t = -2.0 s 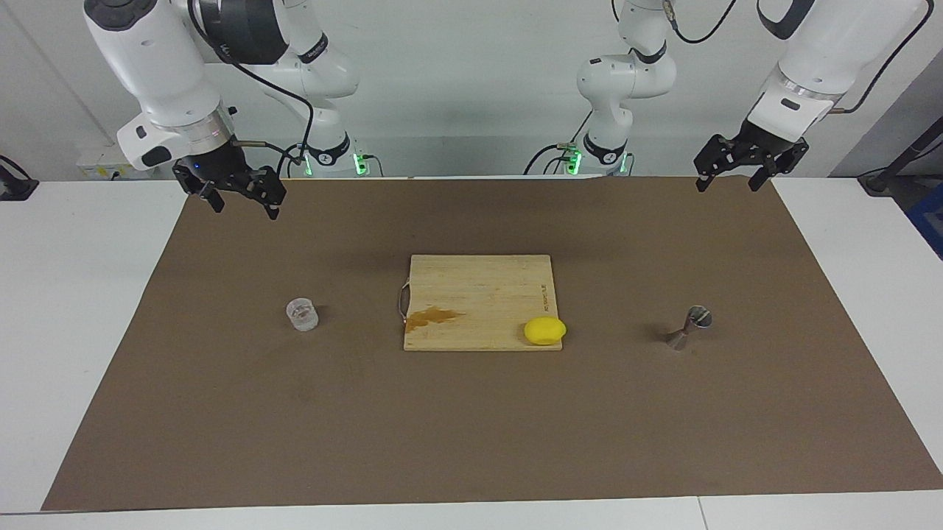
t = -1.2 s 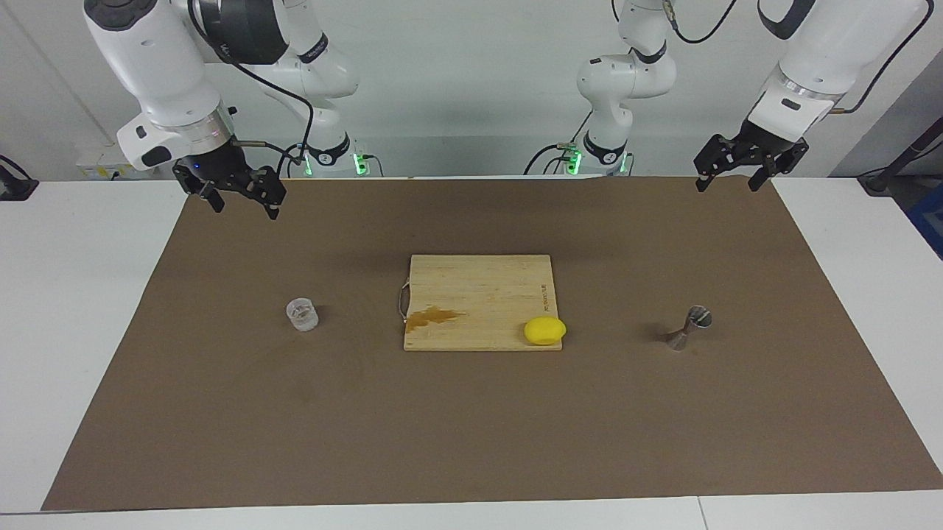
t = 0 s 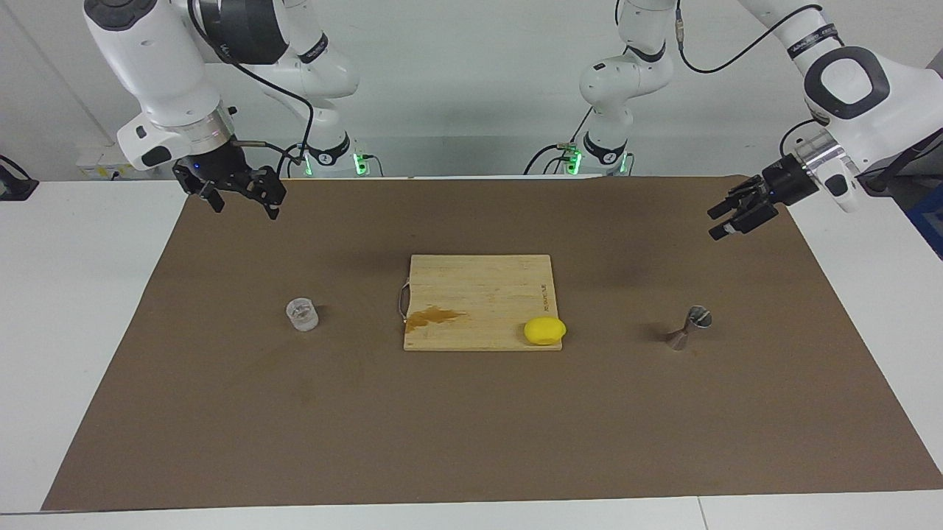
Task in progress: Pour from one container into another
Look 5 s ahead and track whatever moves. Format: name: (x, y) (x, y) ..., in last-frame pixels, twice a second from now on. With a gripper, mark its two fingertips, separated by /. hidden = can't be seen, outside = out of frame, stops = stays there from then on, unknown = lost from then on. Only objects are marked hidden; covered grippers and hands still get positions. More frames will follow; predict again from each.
robot's left gripper: (714, 234)/(712, 216) (746, 281)/(706, 255) (727, 293)/(683, 273) (716, 303)/(674, 286) (722, 315)/(678, 301) (732, 318)/(687, 307) (730, 324)/(685, 314) (726, 327)/(685, 318) (725, 329)/(689, 321) (722, 330)/(690, 323) (719, 332)/(694, 326)

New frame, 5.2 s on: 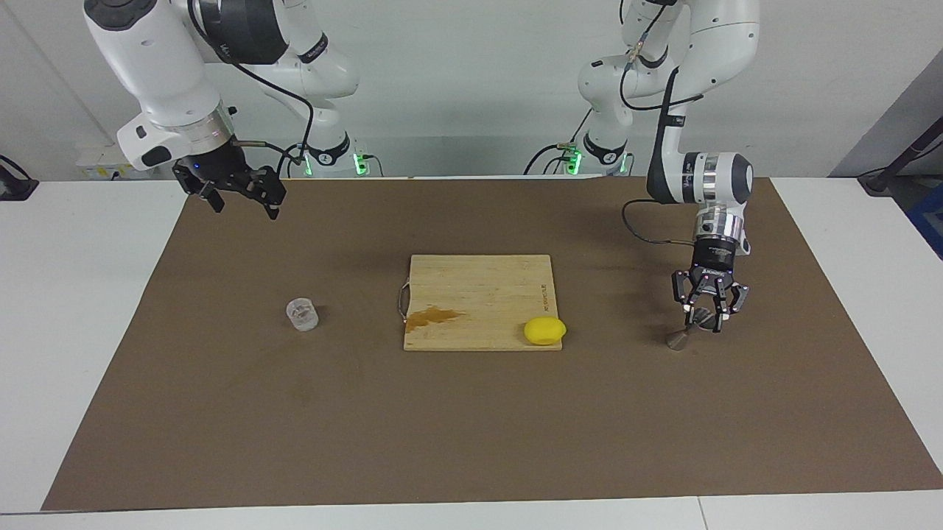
metal jigger: (690, 328) (675, 334) (614, 323) (527, 297) (466, 287) (443, 290) stops
robot's left gripper: (718, 332)/(693, 326) (701, 334)/(675, 327) (635, 324)/(609, 312) (530, 296)/(509, 281) (467, 291)/(451, 274) (447, 297)/(433, 280) (439, 297)/(427, 280) (440, 299)/(428, 282) (443, 300)/(424, 272) (444, 299)/(423, 269) (443, 286)/(421, 257)
robot's right gripper: (222, 208)/(273, 215) (222, 208)/(273, 215) (221, 208)/(272, 215) (221, 208)/(272, 215) (221, 208)/(272, 215) (221, 207)/(269, 219) (230, 227)/(258, 253) (243, 261)/(244, 299) (265, 283)/(259, 321) (276, 300)/(273, 335) (291, 301)/(291, 335)

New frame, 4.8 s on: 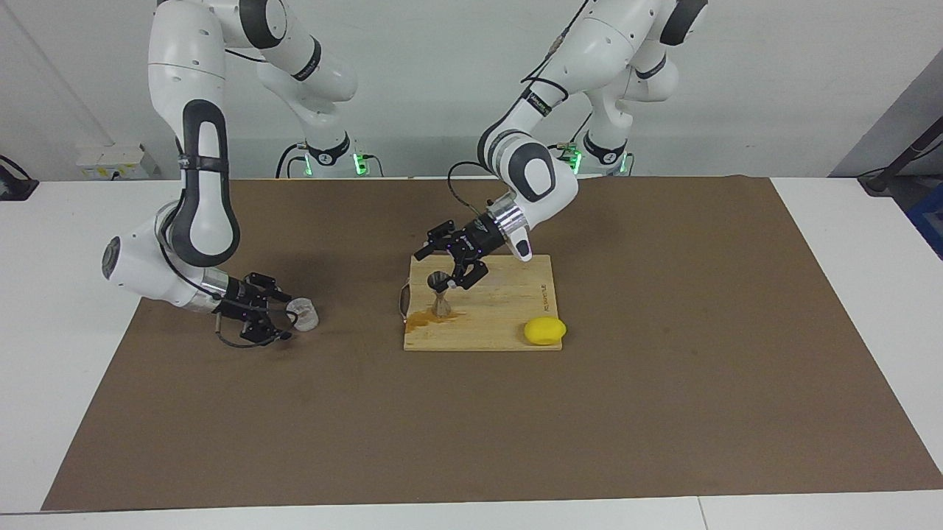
small clear glass: (302, 314) (302, 314) (302, 314) (302, 312) (320, 306) (359, 295) (407, 288) stops
robot's left gripper: (437, 291)/(417, 261) (482, 295)/(457, 270) (540, 301)/(527, 288) (600, 302)/(612, 296) (645, 270)/(680, 262) (681, 228)/(725, 226) (719, 193)/(766, 192) (711, 178)/(760, 178) (703, 174)/(751, 175) (703, 182)/(752, 182) (705, 183)/(754, 183)
robot's right gripper: (289, 301)/(289, 335) (297, 302)/(297, 336) (300, 301)/(301, 335) (309, 305)/(309, 323) (322, 298)/(322, 318) (362, 289)/(362, 310) (407, 284)/(407, 305) (404, 287)/(405, 307) (410, 281)/(414, 300) (411, 282)/(417, 300) (413, 283)/(422, 300)

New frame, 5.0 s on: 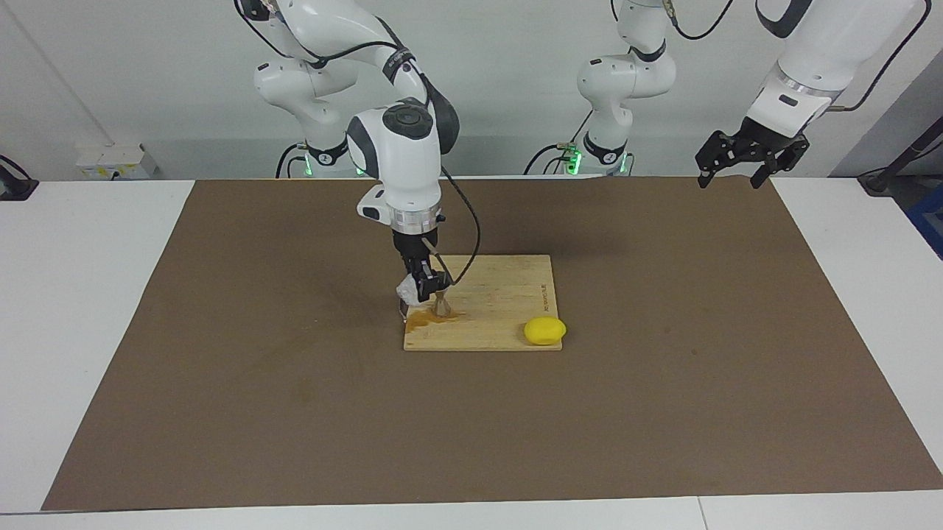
small clear glass: (413, 290) (416, 289) (415, 289) (414, 289) (412, 289) (366, 298) (323, 311) (307, 316) stops
robot's right gripper: (414, 283)/(422, 299) (419, 284)/(429, 299) (416, 284)/(427, 299) (418, 282)/(425, 298) (417, 280)/(422, 298) (374, 290)/(373, 310) (325, 305)/(322, 325) (310, 310)/(307, 329) (299, 297)/(294, 331) (276, 263)/(288, 289) (261, 257)/(303, 265)

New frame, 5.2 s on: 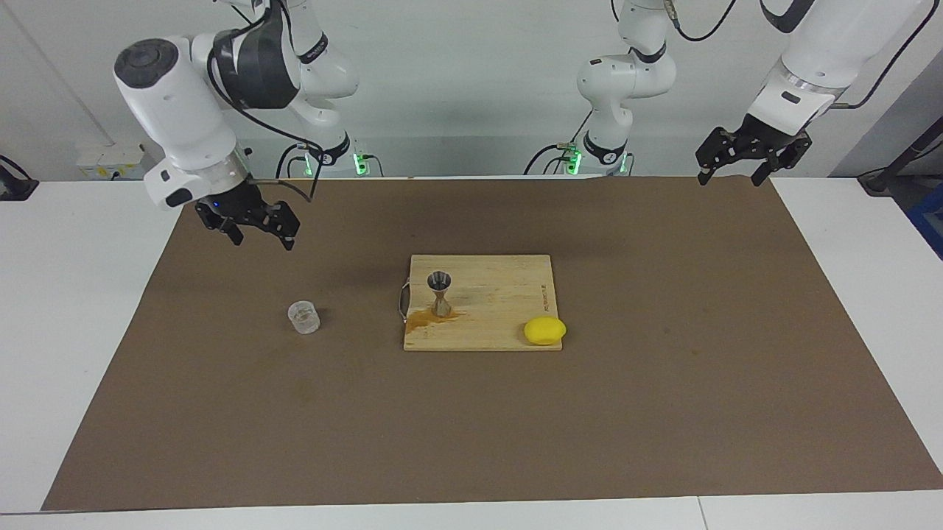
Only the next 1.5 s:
robot's right gripper: (241, 240)/(288, 245) (207, 195)/(261, 200) (217, 183)/(271, 187) unknown

